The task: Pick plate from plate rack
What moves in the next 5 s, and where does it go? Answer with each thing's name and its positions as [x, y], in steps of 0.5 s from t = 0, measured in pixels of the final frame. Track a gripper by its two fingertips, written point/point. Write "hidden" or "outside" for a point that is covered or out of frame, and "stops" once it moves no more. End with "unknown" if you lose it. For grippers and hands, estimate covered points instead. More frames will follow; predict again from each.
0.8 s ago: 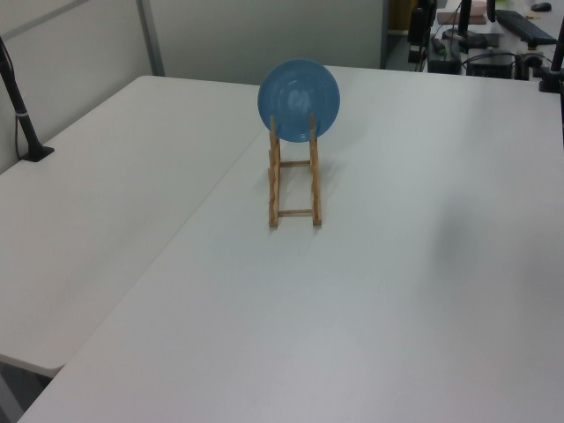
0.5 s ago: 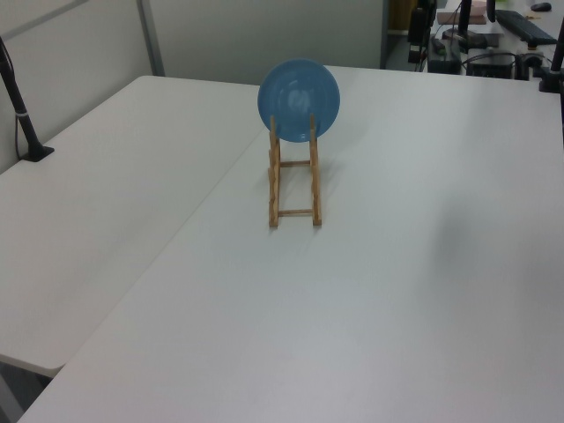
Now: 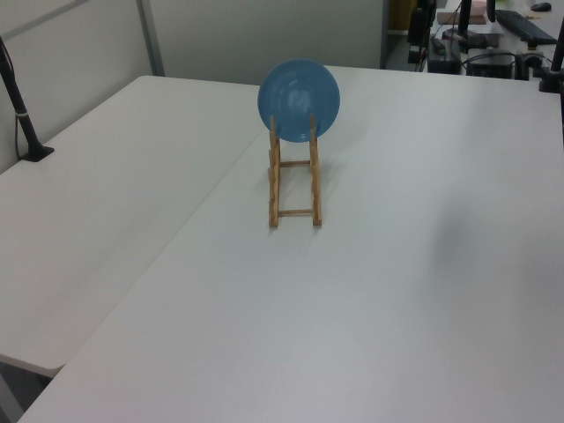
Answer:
blue plate: [299, 100] [299, 100] [299, 100] [299, 100] [299, 100] [299, 100] [299, 100] [299, 100] [290, 98] [289, 83] [309, 75]
gripper: [422, 47]/[414, 63] [422, 47]/[414, 63] [422, 47]/[414, 63] [410, 52]/[409, 68] [379, 36]/[370, 51] [344, 54]/[326, 65] [335, 62]/[317, 73] [327, 72]/[316, 80] [322, 75]/[320, 76] [322, 64]/[321, 65] [329, 42]/[328, 43]

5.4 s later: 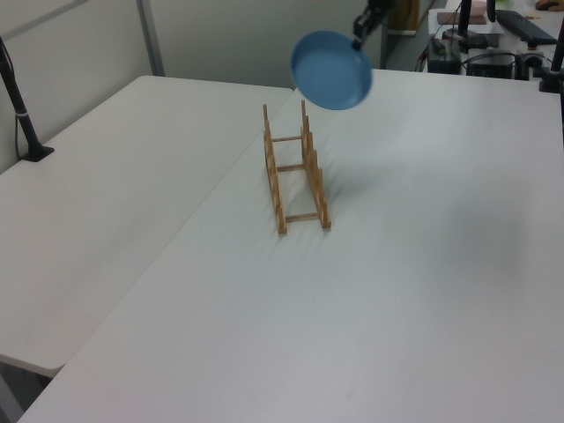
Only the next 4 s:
blue plate: [331, 71] [408, 101] [441, 136] [434, 164] [431, 177] stops
gripper: [358, 48]/[357, 49] [417, 72]/[417, 73] [441, 110]/[441, 111] [435, 142]/[435, 143] [431, 154]/[431, 156] [425, 110]/[421, 122] [434, 60]/[423, 70] [465, 24]/[452, 33] [451, 23]/[437, 30]

